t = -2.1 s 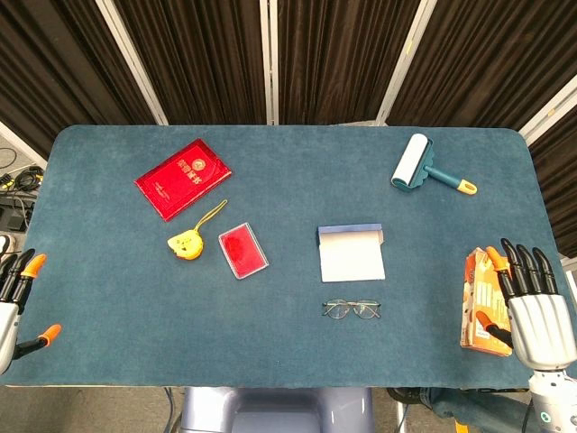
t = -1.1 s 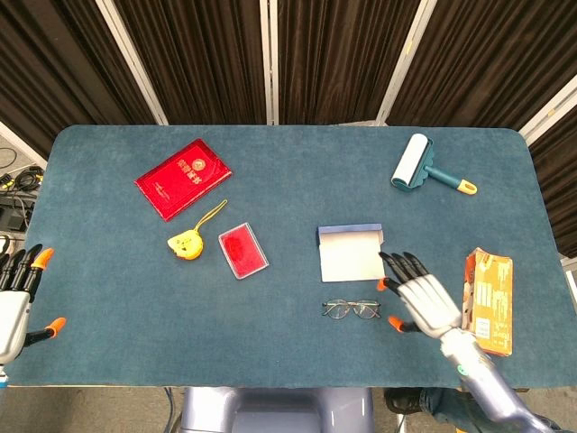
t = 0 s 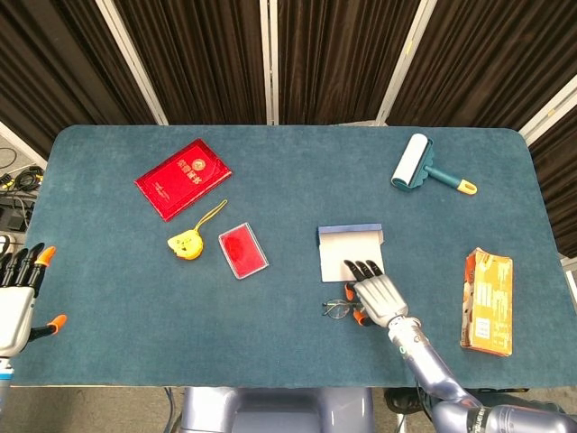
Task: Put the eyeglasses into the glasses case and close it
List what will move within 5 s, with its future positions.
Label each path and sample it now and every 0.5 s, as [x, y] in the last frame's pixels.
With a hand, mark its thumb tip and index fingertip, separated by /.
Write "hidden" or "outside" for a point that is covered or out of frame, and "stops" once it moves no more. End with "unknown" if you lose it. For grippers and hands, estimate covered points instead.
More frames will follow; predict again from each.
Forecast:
thin-framed eyeglasses: [352, 309] [352, 309] [352, 311] [352, 293] [360, 253] [355, 244] [352, 241] stops
left hand: [64, 317]/[53, 248] [64, 316]/[53, 247] [64, 316]/[53, 247] [64, 316]/[52, 247] [61, 313]/[49, 244] [57, 310]/[41, 242] [57, 310]/[41, 242] [58, 310]/[44, 242] [55, 308]/[40, 240] [54, 308]/[39, 240] [59, 309]/[45, 241]
right hand: [355, 312]/[350, 298] [353, 311]/[349, 299] [352, 309]/[352, 303] [352, 294]/[351, 289] [361, 255]/[359, 249] [354, 244]/[352, 238] [357, 248]/[348, 205] [361, 253]/[350, 200] [359, 246]/[348, 194] [357, 235]/[351, 183] [357, 262]/[343, 205]

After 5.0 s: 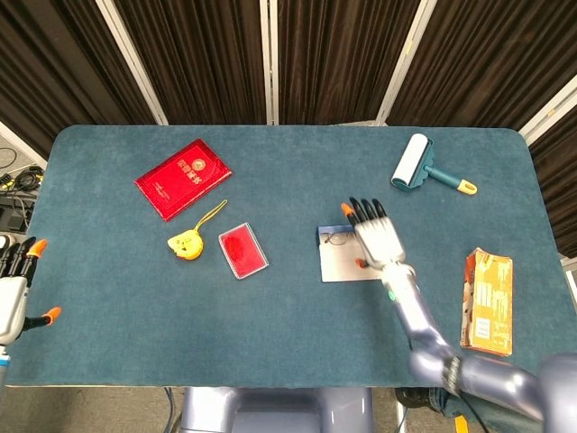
thin-framed eyeglasses: [351, 237] [351, 237] [351, 237] [351, 237] [351, 237] [351, 235] [350, 235] [349, 224] [347, 218] [348, 218] [343, 250]
blue glasses case: [351, 253] [351, 253] [351, 253] [351, 253] [351, 252] [351, 252] [350, 251] [349, 237] [347, 227] [348, 227] [343, 253]
right hand: [357, 262]/[343, 205] [362, 281]/[343, 230] [357, 282]/[336, 233] [354, 281]/[334, 233] [353, 282]/[332, 235] [352, 281]/[336, 244] [352, 280]/[340, 246] [352, 265]/[343, 239] [352, 249]/[344, 223] [350, 250]/[344, 230] [348, 262]/[346, 251]

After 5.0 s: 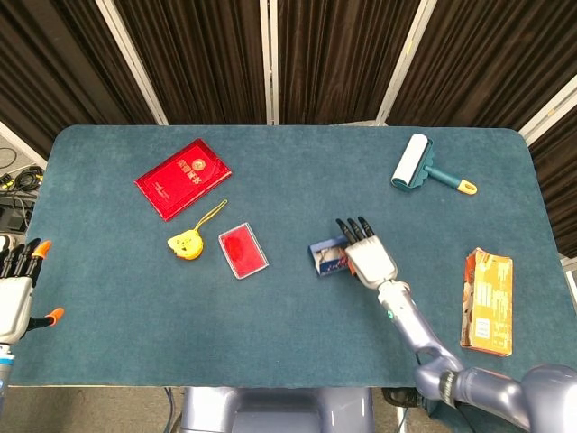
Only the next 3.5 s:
thin-framed eyeglasses: [343, 250] [344, 287] hidden hidden hidden hidden hidden hidden
blue glasses case: [343, 253] [345, 289] [340, 291] stops
right hand: [348, 262]/[346, 251] [350, 294]/[344, 285] [343, 297]/[330, 280] [340, 296]/[312, 266] [341, 299]/[312, 269] [336, 301]/[311, 275] [336, 301]/[318, 281] [339, 301]/[311, 274]

